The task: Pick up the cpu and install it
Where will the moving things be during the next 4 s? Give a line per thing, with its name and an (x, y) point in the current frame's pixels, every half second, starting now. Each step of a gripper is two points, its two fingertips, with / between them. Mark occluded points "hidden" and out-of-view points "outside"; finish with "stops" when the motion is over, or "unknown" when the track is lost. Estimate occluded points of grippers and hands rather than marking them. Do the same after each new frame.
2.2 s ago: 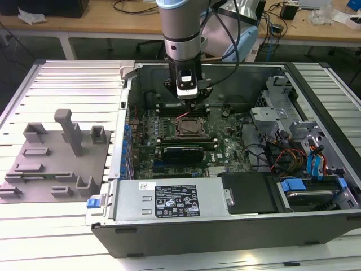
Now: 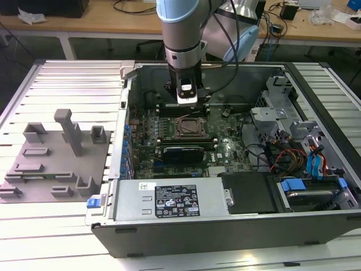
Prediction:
gripper: (191, 113)/(191, 113) (195, 114)/(194, 114) (195, 114)/(194, 114) (194, 113)/(194, 113) (194, 112)/(194, 112) (194, 111)/(194, 111) (195, 108)/(195, 108) (195, 104)/(195, 104) (195, 103)/(195, 103)

